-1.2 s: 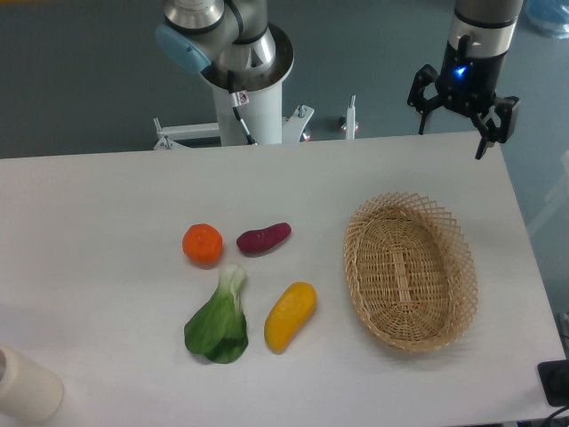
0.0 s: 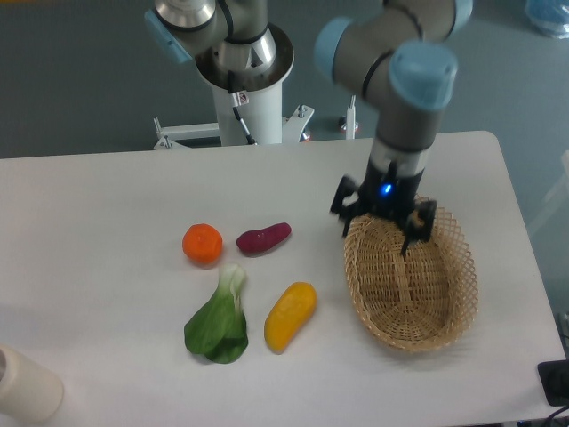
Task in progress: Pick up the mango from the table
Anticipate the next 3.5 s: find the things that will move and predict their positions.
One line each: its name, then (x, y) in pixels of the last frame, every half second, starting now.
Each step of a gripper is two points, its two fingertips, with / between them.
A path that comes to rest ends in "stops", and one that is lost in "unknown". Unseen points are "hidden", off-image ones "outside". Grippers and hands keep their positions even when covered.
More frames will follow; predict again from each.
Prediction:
yellow mango: (290, 316) (290, 316) (290, 316) (290, 316) (289, 317) (307, 306) (349, 279) (381, 258)
gripper: (401, 250)/(347, 235) (347, 291)/(299, 270) (317, 299)/(276, 273) (316, 308)/(277, 283) (317, 310)/(280, 286) (310, 308)/(293, 298) (355, 292)/(334, 283) (408, 242)/(387, 231)

